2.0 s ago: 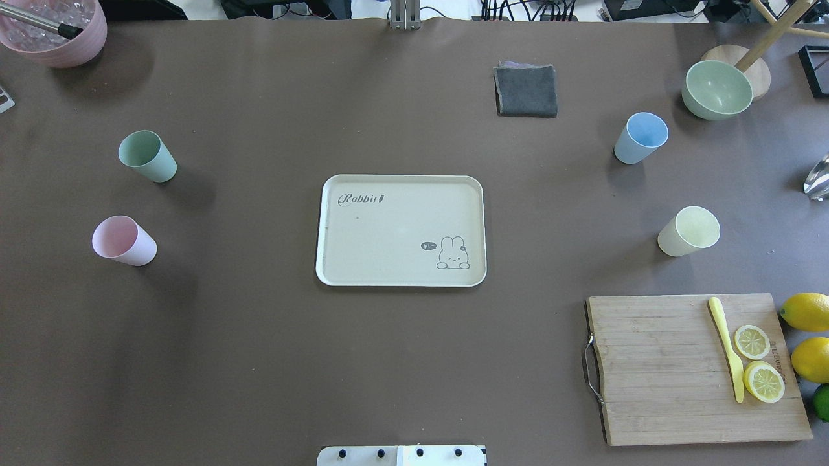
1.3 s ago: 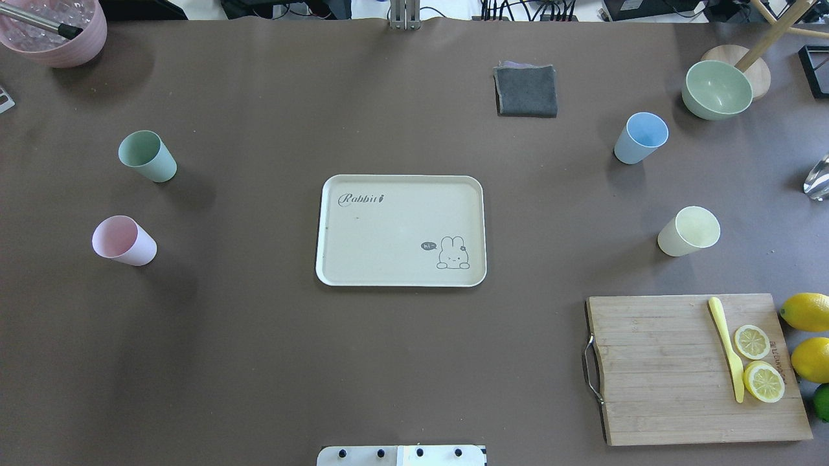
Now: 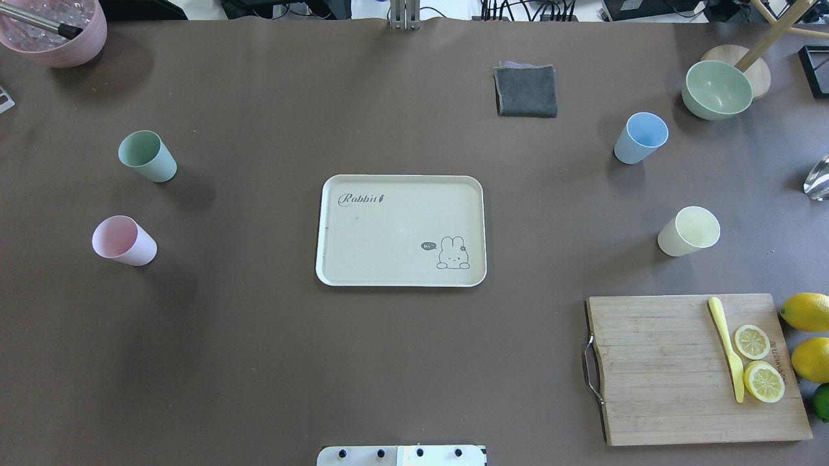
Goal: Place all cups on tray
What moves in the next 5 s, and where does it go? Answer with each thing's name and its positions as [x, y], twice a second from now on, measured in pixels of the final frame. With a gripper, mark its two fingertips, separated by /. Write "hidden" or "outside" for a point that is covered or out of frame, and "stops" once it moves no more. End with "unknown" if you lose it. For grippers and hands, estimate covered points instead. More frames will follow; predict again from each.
green cup: [148, 155] [148, 155] [148, 155] [148, 155] [148, 156] [151, 158] [154, 159] [210, 149] [311, 177] [349, 194] [350, 193]
robot's left gripper: outside outside outside [55, 117]/[97, 123] [96, 138]/[136, 145] [114, 154]/[143, 161] [143, 158]/[144, 159] [197, 150]/[198, 150] [295, 180]/[297, 180] [336, 200]/[337, 200] [335, 195]/[336, 195]
robot's right gripper: outside outside [742, 120]/[791, 114] [703, 126]/[752, 121] [701, 128]/[750, 122] [702, 127]/[751, 122] [703, 129]/[752, 123] [709, 134]/[758, 128] [698, 138]/[747, 132] [685, 129]/[734, 123] [672, 118]/[720, 113]

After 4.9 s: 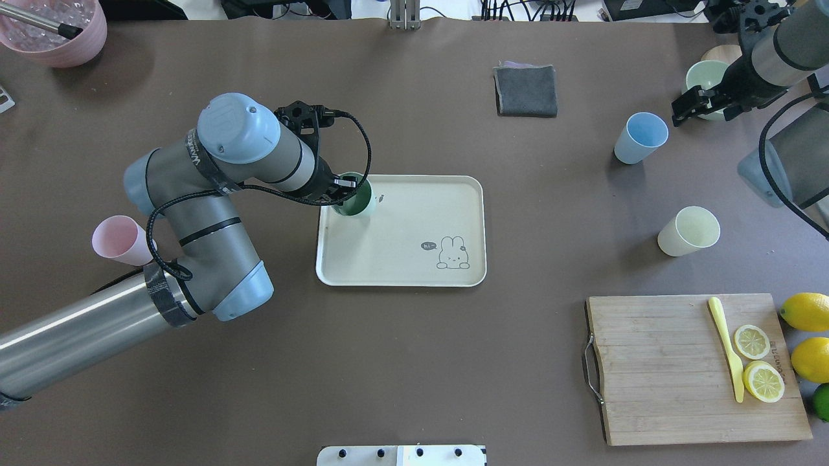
blue cup: [640, 137] [640, 137] [640, 137] [640, 137] [638, 136] [608, 127] [536, 137] [478, 170] [457, 187] stops
robot's left gripper: [337, 199]/[339, 199] [329, 190]/[332, 190] [305, 172]/[347, 175] [279, 148]/[325, 152] [265, 138]/[311, 143] [236, 125]/[281, 132] [202, 121]/[247, 129] [179, 113]/[222, 122] [176, 112]/[219, 121] [146, 133]/[190, 143] [64, 182]/[112, 193]
robot's right gripper: [675, 121]/[723, 115] [669, 117]/[717, 112] [663, 115]/[710, 110] [645, 129]/[686, 124] [640, 141]/[670, 139] [624, 132]/[625, 132] [554, 141]/[556, 141] [482, 181]/[484, 182] [459, 193]/[479, 199] [462, 166]/[512, 178] [534, 132]/[588, 135]

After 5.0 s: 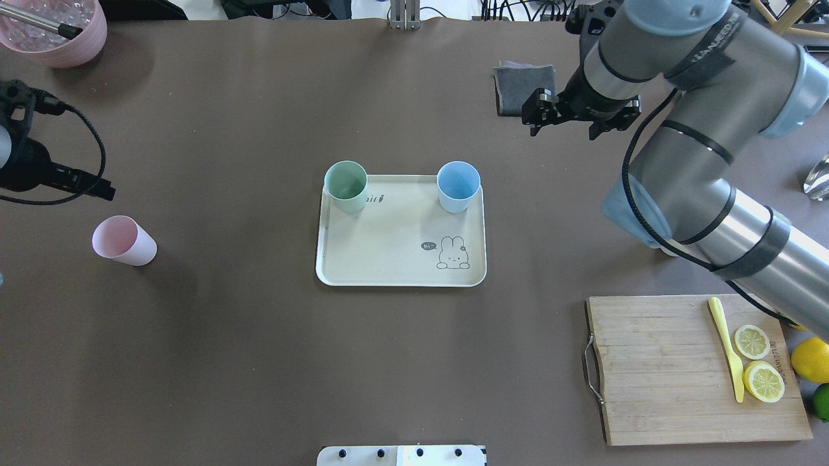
pink cup: [124, 241] [124, 241] [124, 243] [128, 244] [190, 227] [277, 217] [339, 234] [342, 242] stops
robot's left gripper: [64, 182]/[112, 193] [50, 213]/[97, 226] [73, 231]/[114, 244] [113, 241]/[118, 242] [179, 211]/[181, 212] [280, 218]/[281, 218] [319, 235]/[321, 235] [321, 232]/[336, 234] [262, 171]/[315, 175] [248, 161]/[301, 166] [248, 161]/[301, 166]
robot's right gripper: [534, 132]/[588, 135] [607, 121]/[661, 118] [628, 125]/[682, 120] [645, 130]/[699, 124] [689, 156]/[740, 149] [734, 170]/[784, 165] [747, 178]/[798, 174] [749, 181]/[800, 178] [739, 190]/[790, 186] [712, 211]/[763, 207] [691, 223]/[737, 219]

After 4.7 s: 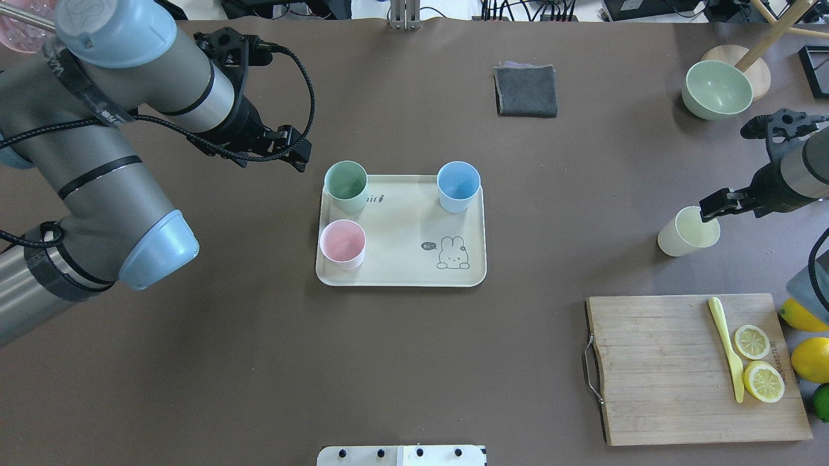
pale yellow cup: [689, 230] [665, 223] [640, 215] [604, 210] [496, 220] [458, 247] stops
robot's left gripper: [248, 161]/[301, 166] [248, 162]/[301, 167] [249, 163]/[301, 168] [249, 163]/[301, 168] [249, 164]/[301, 169] [247, 166]/[300, 171] [247, 167]/[300, 172] [198, 160]/[251, 168] [45, 129]/[98, 146] outside outside
robot's right gripper: [704, 217]/[753, 212] [681, 226]/[720, 225] [681, 224]/[688, 224] [616, 213]/[617, 213] [508, 229]/[510, 229] [471, 246]/[474, 247] [460, 220]/[499, 233] [542, 171]/[596, 179] [711, 161]/[767, 156] outside outside

